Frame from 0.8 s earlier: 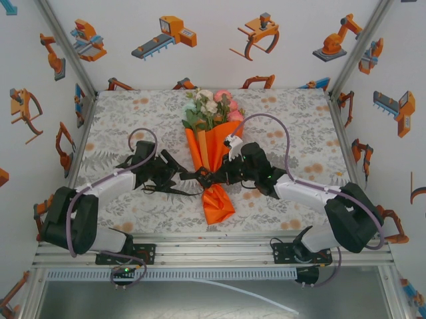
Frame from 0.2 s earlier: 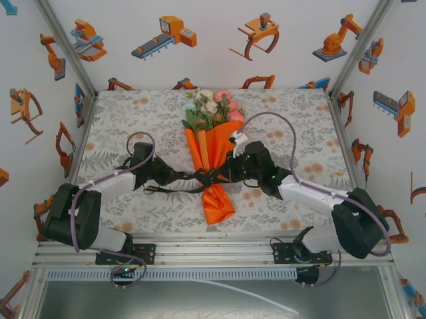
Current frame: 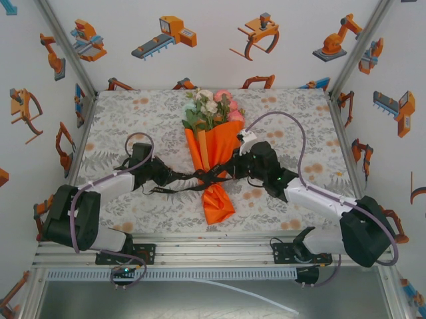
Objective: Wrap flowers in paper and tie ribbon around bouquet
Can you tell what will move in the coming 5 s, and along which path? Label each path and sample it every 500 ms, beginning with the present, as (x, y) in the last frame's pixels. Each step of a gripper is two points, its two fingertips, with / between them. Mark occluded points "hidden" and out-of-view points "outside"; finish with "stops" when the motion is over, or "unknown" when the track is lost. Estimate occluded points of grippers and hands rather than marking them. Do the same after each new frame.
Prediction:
robot's left gripper: (172, 170)/(172, 170) (173, 170)/(173, 170) (176, 170)/(176, 170) (176, 171)/(176, 171) (173, 172)/(173, 172) (169, 173)/(169, 173) (167, 175)/(167, 175) (165, 176)/(165, 176) (166, 175)/(166, 175) (161, 176)/(165, 170) (152, 170)/(161, 162)
robot's right gripper: (224, 156)/(224, 156) (226, 167)/(233, 165) (216, 164)/(226, 162) (215, 161)/(216, 160) (214, 152)/(214, 152) (223, 150)/(223, 150) (230, 151)/(230, 151) (250, 149)/(250, 149) (267, 160)/(267, 160) (268, 155)/(275, 159) (227, 162)/(239, 161)

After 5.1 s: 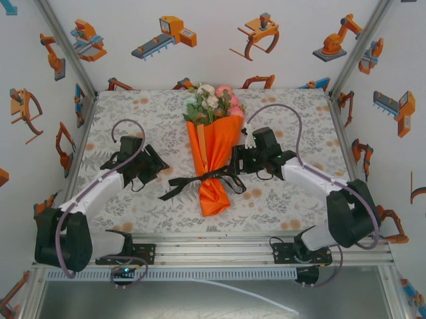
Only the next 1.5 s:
robot's left gripper: (149, 167)/(159, 158) (103, 157)/(127, 147) (102, 163)/(127, 157) (107, 157)/(129, 151)
robot's right gripper: (229, 159)/(242, 157) (295, 141)/(317, 148) (296, 152)/(318, 157) (292, 148)/(314, 153)

